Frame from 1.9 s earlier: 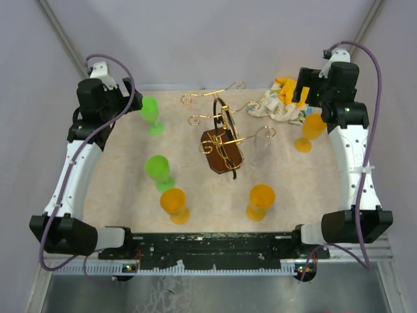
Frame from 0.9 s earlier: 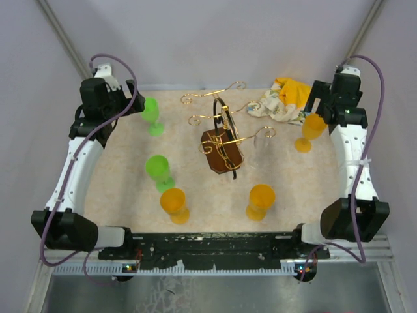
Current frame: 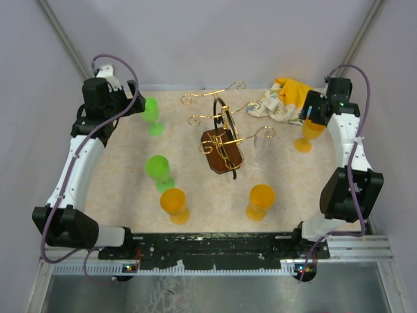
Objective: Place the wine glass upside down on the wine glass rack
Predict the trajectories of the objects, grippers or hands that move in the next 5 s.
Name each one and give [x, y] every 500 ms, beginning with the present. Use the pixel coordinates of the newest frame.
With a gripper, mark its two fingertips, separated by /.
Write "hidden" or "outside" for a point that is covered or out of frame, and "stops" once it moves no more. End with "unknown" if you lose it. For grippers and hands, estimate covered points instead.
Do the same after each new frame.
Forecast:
orange plastic wine glass: [311, 132] [313, 133] [316, 109] [284, 68] [235, 66] [204, 72] [174, 78] [167, 83] [164, 88] [161, 91] [156, 95]
robot's left gripper: [122, 104]/[144, 100] [121, 104]/[143, 100] [129, 94]/[149, 87] [140, 70]/[155, 60] [149, 70]/[149, 51] [151, 80]/[147, 60] [153, 85]/[150, 66] [155, 90]/[152, 74] [153, 84]/[152, 79] [155, 78]/[155, 78] [138, 58]/[138, 58]
robot's right gripper: [302, 117]/[321, 122] [305, 127]/[309, 128] [312, 106]/[312, 106] [275, 64]/[275, 64] [207, 77]/[208, 77] [176, 88]/[177, 88] [164, 95]/[164, 95] [156, 102]/[156, 101] [151, 108]/[151, 107] [149, 116]/[154, 109] [166, 120]/[187, 98]

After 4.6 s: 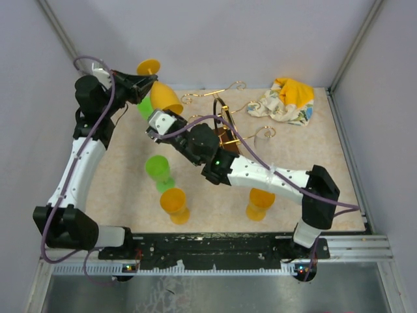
orange plastic wine glass: [162, 89] [155, 96] [148, 102] [163, 106] [173, 113] [182, 120] [186, 124] [191, 122] [192, 118] [180, 116] [178, 117]
robot's left gripper: [156, 77]/[156, 77] [137, 57]/[137, 57] [142, 83]/[142, 83] [161, 90]/[161, 90] [176, 98]/[176, 98] [186, 107]/[186, 107] [190, 112]/[190, 112] [194, 110]/[194, 110] [195, 104]/[195, 104] [179, 102]/[179, 102] [178, 103]/[178, 103]
robot's right gripper: [149, 117]/[156, 108] [169, 120]/[191, 97] [202, 110]/[230, 92] [222, 111]/[252, 96] [225, 115]/[255, 100] [225, 115]/[255, 100] [225, 115]/[255, 101] [225, 115]/[255, 100] [224, 115]/[254, 101] [222, 117]/[251, 101] [222, 116]/[251, 101]

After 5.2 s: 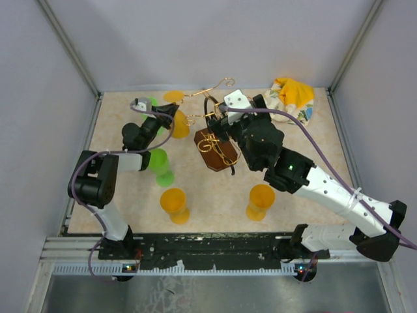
green plastic wine glass: [151, 115] [151, 115] [151, 115] [151, 115] [151, 115] [151, 115] [152, 116] [150, 114] [142, 88] [148, 67] [163, 78]
robot's left gripper: [177, 104]/[177, 104] [182, 105]/[184, 106] [171, 103]/[181, 109] [161, 108]/[173, 114] [127, 68]/[145, 69] [136, 102]/[149, 101] [131, 107]/[144, 105] [139, 109]/[139, 109] [119, 73]/[119, 73] [130, 73]/[130, 73] [137, 81]/[137, 81]
robot's right gripper: [222, 116]/[251, 101] [222, 116]/[251, 101] [223, 117]/[252, 102] [215, 118]/[243, 102] [204, 127]/[229, 109] [215, 127]/[242, 111] [218, 129]/[245, 114] [218, 129]/[245, 115] [202, 122]/[227, 109] [187, 104]/[208, 95] [186, 83]/[194, 86]

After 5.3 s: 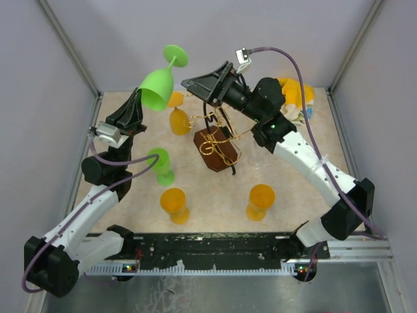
green plastic wine glass: [162, 80] [165, 85] [170, 86] [168, 85] [170, 78] [171, 72] [180, 70] [218, 48] [272, 70] [275, 91] [264, 94]
robot's left gripper: [139, 89]/[139, 89] [142, 93]/[142, 93] [148, 95]/[148, 95] [148, 95]/[148, 95] [151, 95]/[151, 95] [159, 96]/[159, 96] [166, 99]/[173, 102] [168, 94]/[183, 101] [167, 82]/[183, 87] [167, 84]/[183, 89] [167, 86]/[182, 91]
robot's right gripper: [183, 82]/[188, 87] [178, 76]/[182, 82] [176, 70]/[179, 76] [170, 70]/[173, 74] [171, 62]/[172, 62] [166, 54]/[167, 54] [174, 49]/[175, 50] [220, 25]/[221, 25] [275, 53]/[276, 53] [274, 75]/[275, 75] [263, 78]/[264, 78]

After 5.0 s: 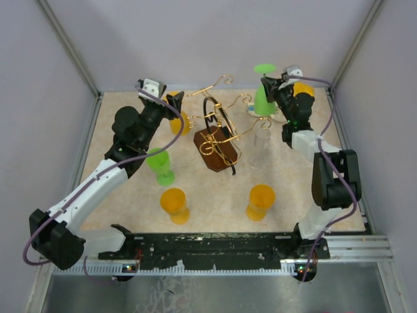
green plastic wine glass: [265, 93] [257, 99] [254, 104] [250, 102] [247, 100] [243, 98] [239, 97] [234, 96] [229, 94] stops
robot's left gripper: [167, 86]/[182, 91] [166, 87]/[181, 93] [168, 89]/[183, 94] [170, 91]/[185, 96] [170, 91]/[185, 96] [170, 91]/[184, 96] [170, 92]/[184, 97] stops
robot's right gripper: [263, 78]/[264, 77] [254, 85]/[255, 85] [250, 90]/[251, 89] [247, 89]/[247, 89] [244, 89]/[244, 88] [241, 89]/[241, 89] [234, 88]/[234, 87] [229, 89]/[229, 88] [224, 86]/[224, 85] stops

